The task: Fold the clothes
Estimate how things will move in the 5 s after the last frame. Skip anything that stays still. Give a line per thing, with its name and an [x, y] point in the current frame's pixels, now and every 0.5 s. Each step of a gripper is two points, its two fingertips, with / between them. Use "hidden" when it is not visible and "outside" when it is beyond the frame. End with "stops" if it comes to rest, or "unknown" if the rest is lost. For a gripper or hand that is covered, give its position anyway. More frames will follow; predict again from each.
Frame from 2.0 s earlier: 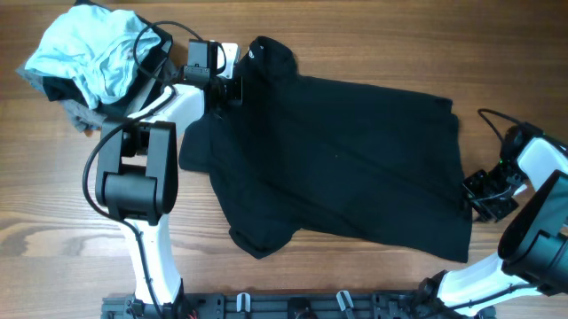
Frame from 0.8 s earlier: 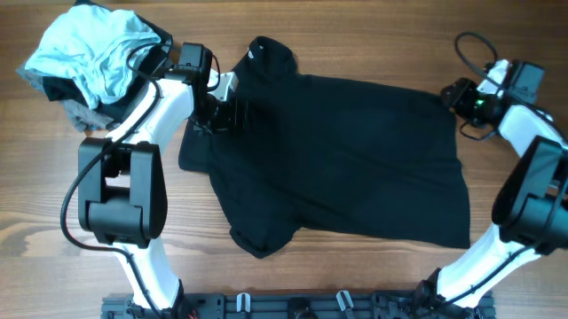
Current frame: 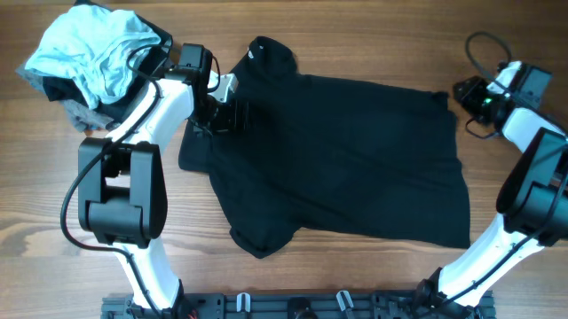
black shirt: [329, 154] [329, 154] [336, 152] [339, 150] [326, 149] [313, 148] [311, 148] [311, 148] [311, 148] [312, 147] [319, 142]
robot's left gripper: [226, 130]/[254, 128] [226, 130]/[254, 128] [223, 130]/[257, 127] [200, 148]/[228, 141] [217, 163]/[217, 163] [175, 150]/[195, 134] [190, 173]/[205, 164] [191, 217]/[208, 205] [206, 238]/[221, 227] [220, 229]/[220, 229] [216, 172]/[217, 172]
robot's right gripper: [454, 84]/[465, 94] [439, 86]/[440, 86] [491, 51]/[495, 55] [494, 58]/[509, 73] [463, 113]/[479, 132] [424, 177]/[440, 197] [420, 165]/[437, 184] [422, 185]/[439, 207] [422, 184]/[439, 206] [421, 187]/[438, 210] [420, 201]/[436, 221]

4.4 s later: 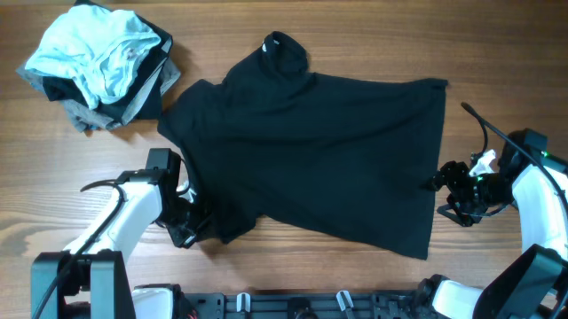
black shirt: [311, 148] [317, 143] [324, 138] [326, 135] [326, 133] [322, 129] stops
robot's left gripper: [220, 233]/[220, 233] [216, 178]/[217, 177] [213, 137]/[213, 137] [206, 125]/[206, 125] [206, 127]/[206, 127] [206, 130]/[206, 130] [205, 131]/[207, 130] [206, 137]/[207, 136] [205, 146]/[205, 146] [204, 139]/[204, 139] [203, 139]/[204, 139]
robot's right gripper: [421, 186]/[438, 208] [418, 202]/[433, 223] [415, 208]/[429, 225] [399, 217]/[409, 232] [403, 213]/[404, 215] [413, 177]/[427, 194] [397, 224]/[407, 239] [410, 209]/[411, 210] [436, 177]/[445, 186] [404, 220]/[414, 231] [403, 206]/[418, 223]

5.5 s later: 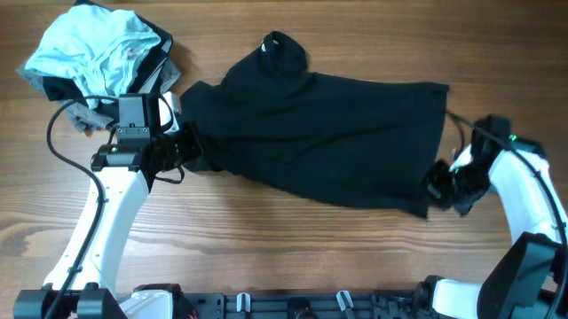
black shirt: [318, 128] [316, 124] [318, 122] [320, 121] [321, 120] [321, 120] [321, 123] [320, 134] [327, 126] [328, 120] [328, 121]
robot's left gripper: [203, 140]/[203, 140] [201, 137]/[202, 137] [201, 137]/[202, 137] [193, 155]/[211, 147] [215, 152]/[232, 145] [230, 147]/[230, 147] [223, 163]/[223, 163] [219, 201]/[219, 201] [223, 162]/[223, 162] [224, 138]/[224, 138] [212, 131]/[212, 131]
robot's right gripper: [422, 196]/[422, 196] [419, 170]/[434, 185] [415, 185]/[418, 188] [444, 171]/[444, 171] [467, 173]/[467, 173] [468, 170]/[468, 171] [466, 182]/[466, 182] [470, 198]/[470, 199] [472, 177]/[473, 178] [480, 166]/[480, 167] [465, 156]/[466, 158]

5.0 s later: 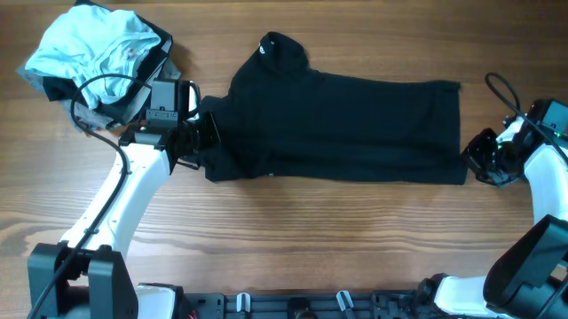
black shirt: [328, 121] [328, 121] [328, 121] [326, 125] [325, 130] [314, 138] [305, 143] [308, 152] [311, 162] stops
robot's left gripper: [212, 131]/[212, 131] [194, 159]/[220, 152] [211, 172]/[223, 169] [195, 173]/[195, 173] [190, 174]/[206, 166] [219, 179]/[220, 179] [187, 180]/[188, 180] [187, 197]/[188, 197] [174, 178]/[192, 167] [240, 77]/[262, 77] [243, 74]/[260, 73]
robot's right gripper: [465, 156]/[466, 158] [454, 154]/[480, 182] [432, 177]/[457, 204] [430, 162]/[438, 173] [448, 166]/[473, 194] [435, 162]/[460, 187] [412, 198]/[428, 221] [453, 194]/[453, 195] [457, 162]/[480, 185] [451, 127]/[470, 148] [451, 127]/[470, 147]

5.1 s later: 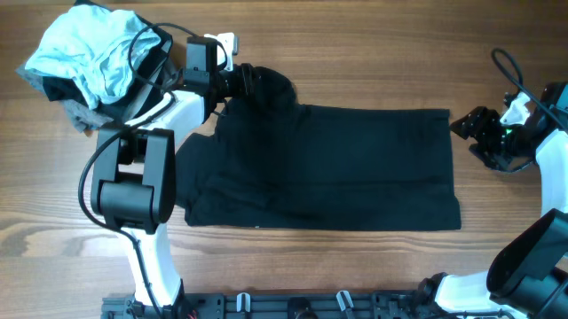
black shirt: [311, 162] [311, 162] [310, 160] [310, 165] [311, 170] [311, 179] [310, 188] [307, 187] [304, 187] [302, 184] [299, 183]
robot's left gripper: [241, 74]/[259, 74] [257, 81]/[257, 81] [239, 69]/[239, 69] [238, 76]/[238, 76] [234, 100]/[234, 100] [213, 156]/[213, 156] [195, 192]/[225, 187] [207, 177]/[231, 172] [209, 188]/[235, 182] [200, 167]/[229, 160] [179, 163]/[211, 152]
robot's right gripper: [452, 126]/[471, 146] [454, 124]/[471, 142] [458, 102]/[473, 111] [429, 108]/[438, 112] [447, 123]/[447, 123] [460, 155]/[461, 155] [454, 166]/[469, 175] [446, 177]/[475, 207] [437, 196]/[437, 196] [427, 153]/[427, 153] [332, 180]/[339, 179]

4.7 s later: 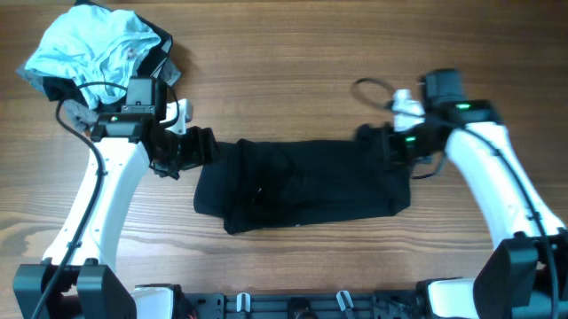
black shirt: [302, 183] [297, 184] [296, 184] [298, 184] [299, 183] [289, 172] [281, 163] [293, 171] [300, 176] stops
robot's left gripper: [189, 162]/[220, 154] [177, 164]/[213, 152] [177, 164]/[213, 152] [195, 189]/[229, 174] [234, 181]/[262, 174] [250, 206]/[250, 206] [264, 148]/[264, 148] [305, 179]/[343, 191] [262, 133]/[265, 134] [326, 187]/[329, 188] [268, 144]/[278, 143]
robot's right gripper: [378, 157]/[379, 157] [327, 189]/[347, 184] [347, 186]/[347, 186] [348, 173]/[350, 173] [357, 179]/[358, 179] [360, 202]/[360, 202] [374, 180]/[374, 181] [391, 176]/[392, 176] [334, 178]/[358, 181] [354, 165]/[379, 178] [324, 181]/[345, 185]

